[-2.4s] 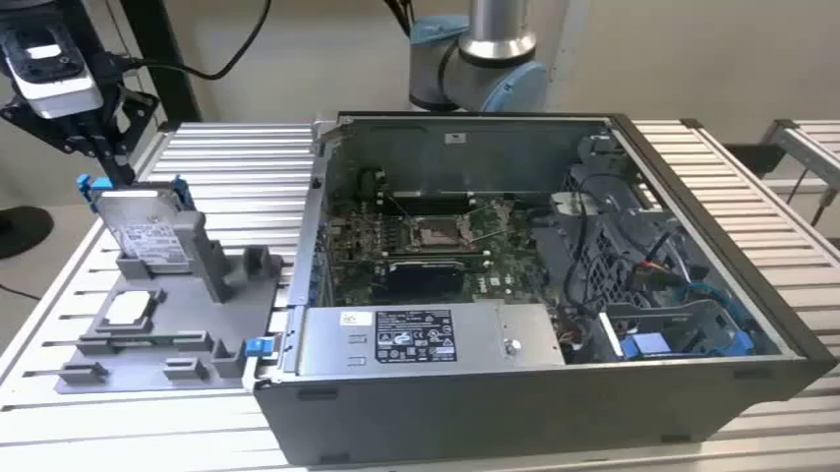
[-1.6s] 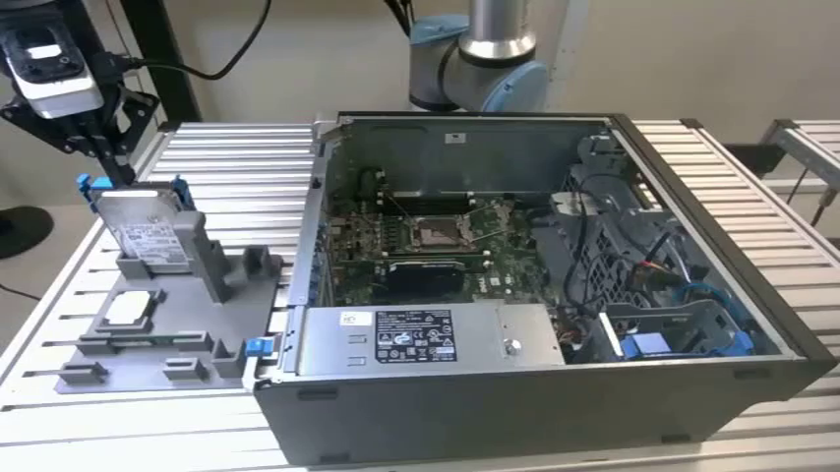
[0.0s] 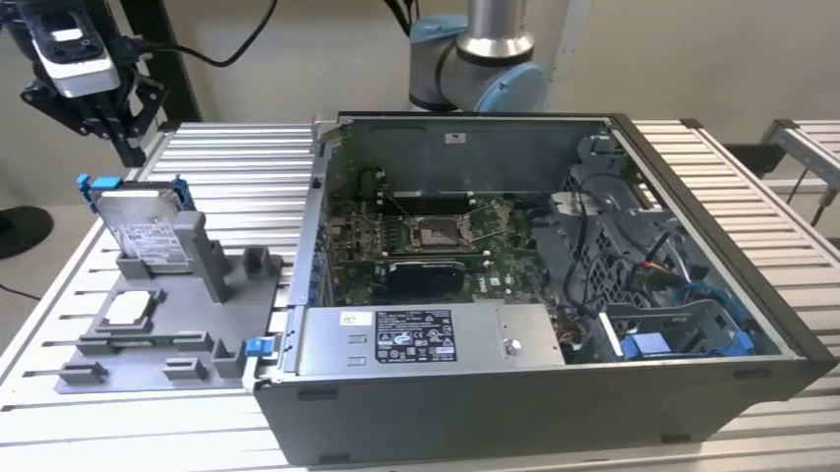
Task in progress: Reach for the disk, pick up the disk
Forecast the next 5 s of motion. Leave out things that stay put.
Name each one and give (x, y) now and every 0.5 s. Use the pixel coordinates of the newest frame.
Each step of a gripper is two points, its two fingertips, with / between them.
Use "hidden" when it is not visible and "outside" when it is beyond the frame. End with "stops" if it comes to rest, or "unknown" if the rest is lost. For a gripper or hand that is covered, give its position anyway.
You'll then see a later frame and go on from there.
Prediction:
black two-finger gripper: (130, 167)/(139, 164) (119, 167)/(128, 164) (108, 167)/(118, 165) (97, 167)/(107, 165) (86, 168)/(97, 165) stops

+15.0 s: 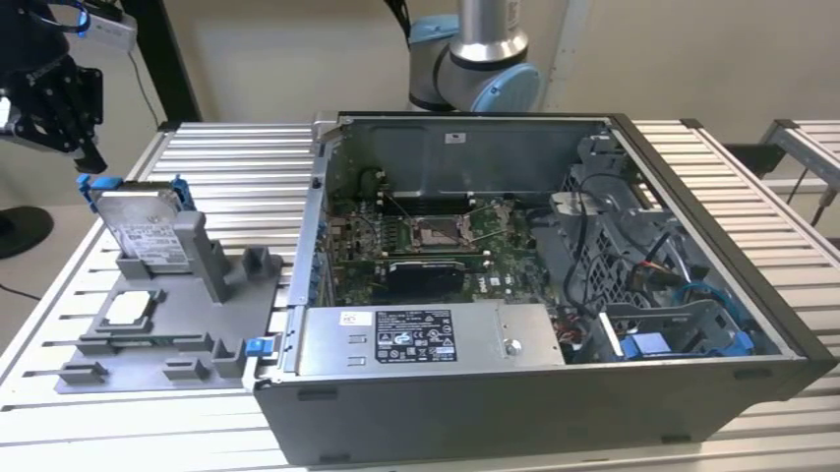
black two-finger gripper: (94, 173)/(101, 168) (89, 177)/(105, 163) (83, 181)/(108, 159) (80, 184)/(110, 156) (83, 185)/(114, 158) (89, 189)/(119, 161) (94, 194)/(122, 166) (99, 200)/(125, 172) (103, 206)/(127, 178) (107, 212)/(130, 184) (112, 217)/(134, 190)

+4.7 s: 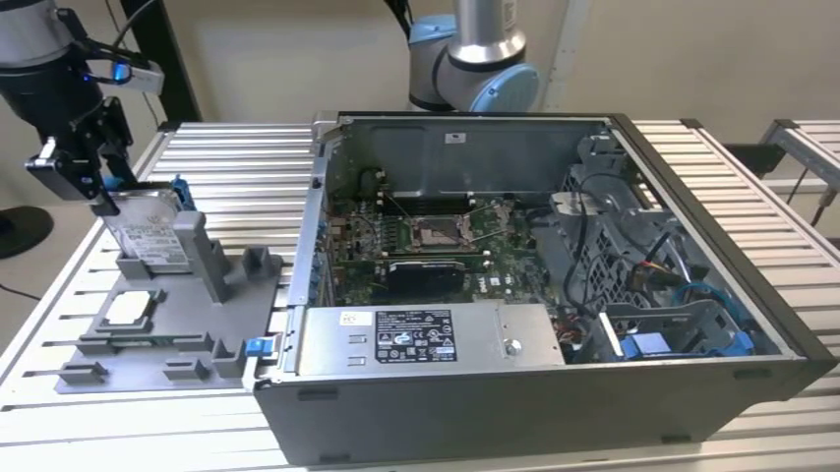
black two-finger gripper: (109, 214)/(131, 186) (113, 220)/(135, 192) (116, 226)/(137, 198) (120, 232)/(140, 205) (124, 236)/(142, 209) (126, 238)/(143, 213) (127, 238)/(142, 214) (128, 237)/(141, 216) stops

